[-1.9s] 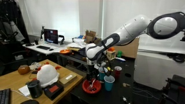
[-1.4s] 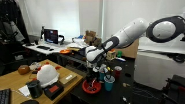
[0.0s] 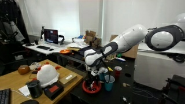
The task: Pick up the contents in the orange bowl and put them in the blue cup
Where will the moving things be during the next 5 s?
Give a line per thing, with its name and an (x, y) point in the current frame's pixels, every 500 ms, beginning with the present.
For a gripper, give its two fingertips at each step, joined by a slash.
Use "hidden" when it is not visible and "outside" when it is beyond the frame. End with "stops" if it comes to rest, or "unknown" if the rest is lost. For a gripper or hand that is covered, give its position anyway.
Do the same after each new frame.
gripper: (97, 86)/(90, 90) (96, 86)/(89, 91) (95, 87)/(90, 90) (93, 87)/(91, 88) (92, 88)/(92, 88) (90, 86)/(90, 86) (93, 83)/(91, 84) (98, 82)/(92, 87) (99, 83)/(94, 89) (97, 84)/(94, 89) (96, 84)/(95, 89)

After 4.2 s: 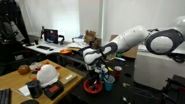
gripper: (98, 84)/(94, 89) (96, 84)/(94, 89) (95, 84)/(95, 89) (94, 84)/(95, 89) (94, 85)/(95, 89) (94, 85)/(95, 90) (94, 85)/(95, 90) (94, 85)/(96, 89) (94, 84)/(96, 89) (95, 87)/(96, 88) (95, 87)/(95, 87)

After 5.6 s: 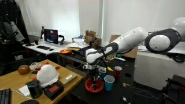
red-orange plastic bowl: (94, 85) (94, 85) (94, 85) (95, 84) (95, 83) (95, 83) (94, 84) (93, 84) (92, 86) stops
dark wrapped candy: (96, 88) (96, 88) (96, 88) (97, 86) (97, 86) (97, 86) (96, 87) (95, 87) (94, 89) stops
gripper: (95, 87)/(95, 87) (95, 86)/(96, 88) (95, 84)/(97, 88) (95, 83)/(98, 87) (95, 83)/(98, 86) (92, 84)/(95, 88) (92, 86)/(94, 89) (91, 90)/(94, 93) (90, 91)/(92, 94) (88, 91)/(90, 94) (90, 87)/(93, 91)

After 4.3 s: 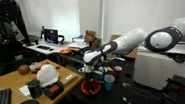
red-orange plastic bowl: (91, 87) (91, 87) (91, 86) (90, 86) (90, 84) (90, 83) (90, 83) (90, 84) (91, 84) stops
dark wrapped candy: (93, 90) (93, 89) (93, 89) (92, 88) (92, 87) (92, 86) (92, 86) (92, 86) (93, 86) (93, 86) (92, 82)
gripper: (88, 91)/(90, 95) (90, 88)/(92, 92) (90, 85)/(92, 89) (90, 84)/(93, 88) (90, 83)/(93, 87) (89, 83)/(92, 87) (89, 83)/(92, 87) (90, 84)/(93, 88) (92, 87)/(94, 88) (93, 86)/(94, 88) (90, 83)/(91, 84)

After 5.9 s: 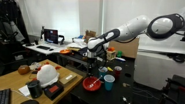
dark wrapped candy: (91, 75) (95, 70) (100, 68) (105, 68) (108, 71) (110, 75) (109, 77) (109, 79) stops
gripper: (89, 75)/(89, 77) (93, 71)/(93, 72) (98, 69)/(98, 70) (103, 68)/(103, 69) (107, 72)/(106, 73) (109, 76)/(108, 76) (109, 76)/(108, 77) (109, 75)/(107, 76) (106, 72)/(105, 73) (103, 61)/(102, 61) (109, 45)/(108, 46)

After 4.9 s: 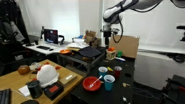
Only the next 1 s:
gripper: (107, 49)/(106, 50) (110, 38)/(110, 39) (110, 37)/(109, 38)

